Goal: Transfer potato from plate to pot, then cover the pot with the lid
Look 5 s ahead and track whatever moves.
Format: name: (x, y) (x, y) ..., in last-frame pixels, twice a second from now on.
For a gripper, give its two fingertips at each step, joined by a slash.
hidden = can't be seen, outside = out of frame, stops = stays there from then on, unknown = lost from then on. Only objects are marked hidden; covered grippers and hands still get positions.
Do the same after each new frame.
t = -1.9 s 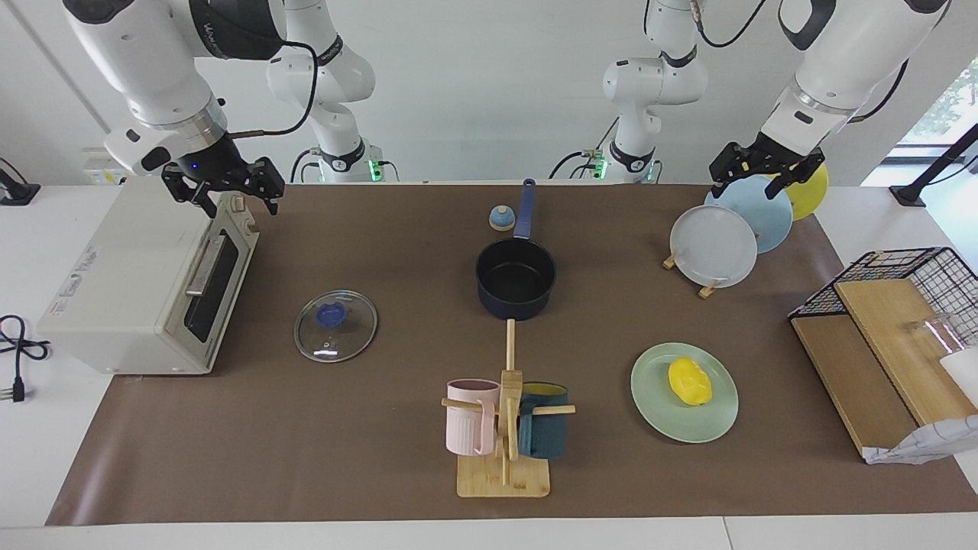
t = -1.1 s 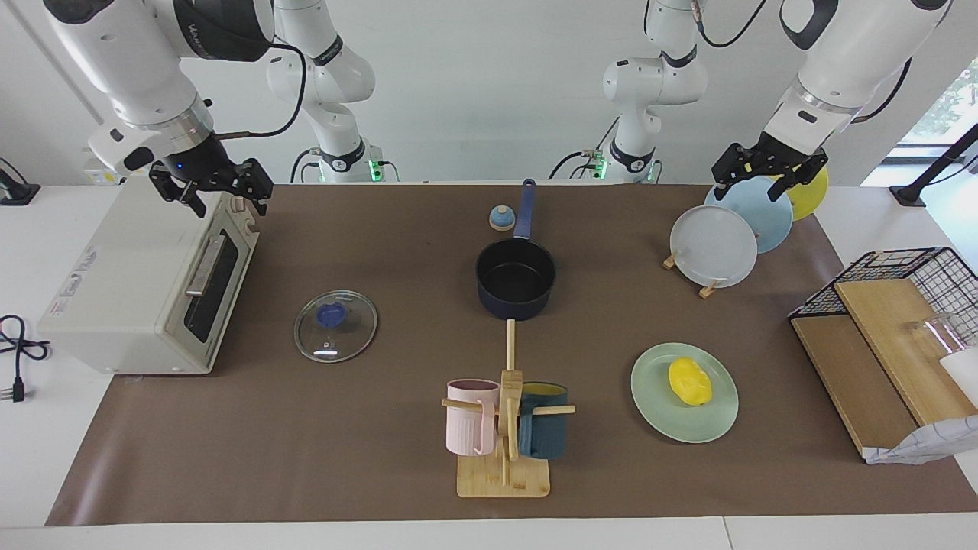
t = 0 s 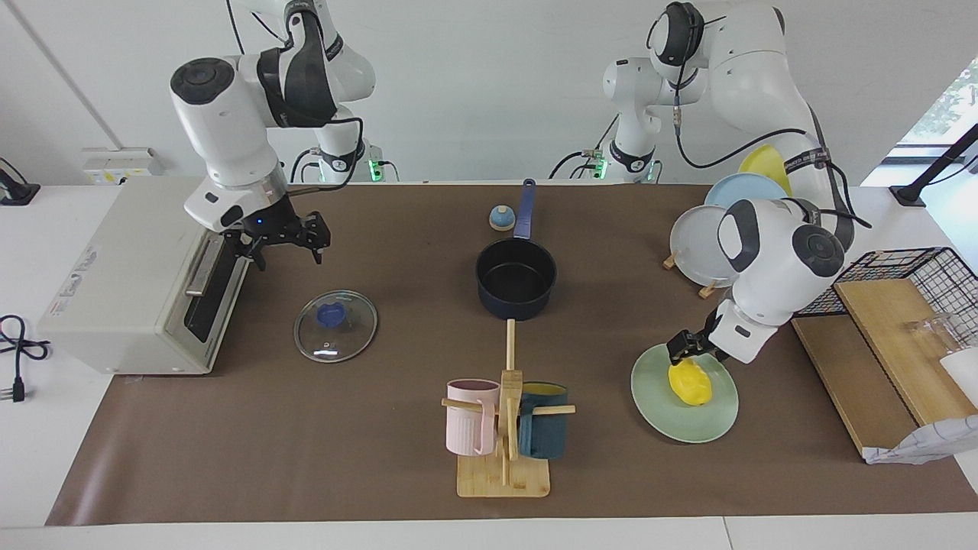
yellow potato: (689, 380) (691, 382) (692, 383) (695, 385) (695, 355) (615, 257) (556, 251) (521, 261) (523, 271) (516, 273) (509, 273)
glass lid with blue knob: (335, 325) (335, 325) (335, 325) (335, 325) (335, 325) (335, 325) (335, 325) (336, 325) (340, 324) (376, 309) (391, 305)
robot's left gripper: (676, 362)/(718, 358) (678, 385)/(722, 380) (677, 390)/(720, 385) (679, 390)/(715, 386) (684, 375)/(714, 370) (614, 260)/(643, 253) (506, 252)/(534, 249) (506, 267)/(534, 267) (507, 277)/(534, 277) (498, 278)/(524, 279) (492, 275)/(522, 277)
robot's right gripper: (265, 268)/(317, 262) (299, 320)/(345, 312) (304, 319)/(348, 312) (306, 323)/(350, 315) (310, 326)/(351, 318) (315, 326)/(353, 318) (316, 326)/(353, 318) (318, 325)/(350, 319) (321, 323)/(351, 317) (359, 306)/(391, 299) (376, 302)/(408, 294)

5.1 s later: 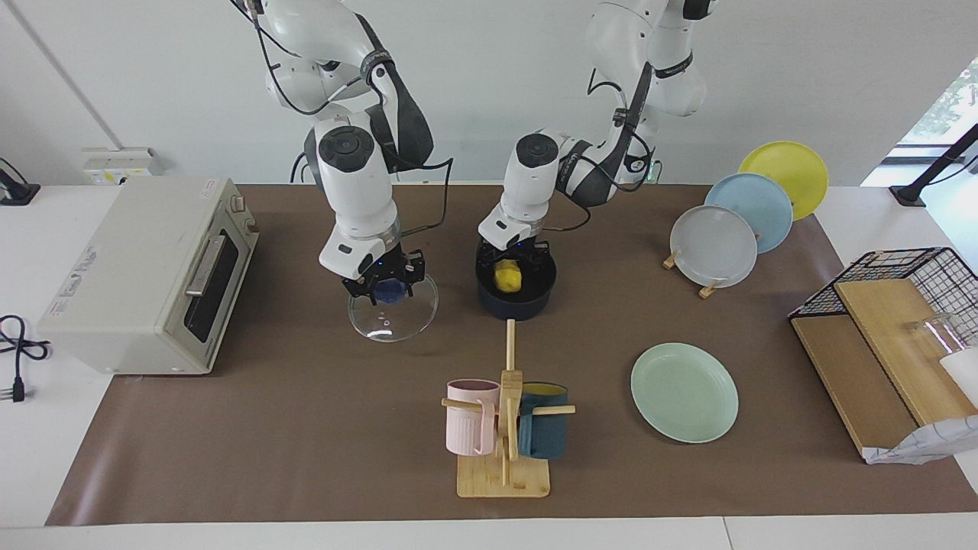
glass lid with blue knob: (393, 306) (393, 306) (463, 283) (520, 276) (524, 273) stops
robot's left gripper: (488, 273)/(526, 275) (535, 270)/(578, 271) (692, 232)/(739, 229) (727, 199)/(776, 194) stops
robot's right gripper: (376, 302)/(408, 294) (376, 303)/(408, 295) (454, 274)/(487, 269) (506, 271)/(536, 271) (510, 267)/(540, 267) stops

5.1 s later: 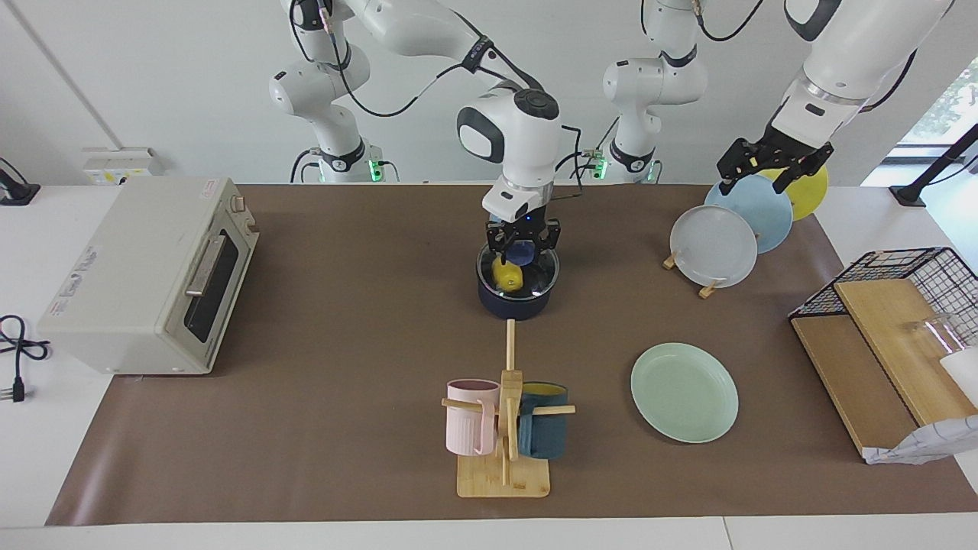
robot's right gripper: (505, 264)/(534, 262) (504, 265)/(533, 264) (504, 267)/(533, 265) (504, 267)/(533, 265) (495, 270)/(537, 268) (485, 261)/(529, 260) (359, 222)/(415, 219) (248, 197)/(307, 190) (234, 194)/(293, 188) (225, 193)/(283, 188) (213, 193)/(271, 189)

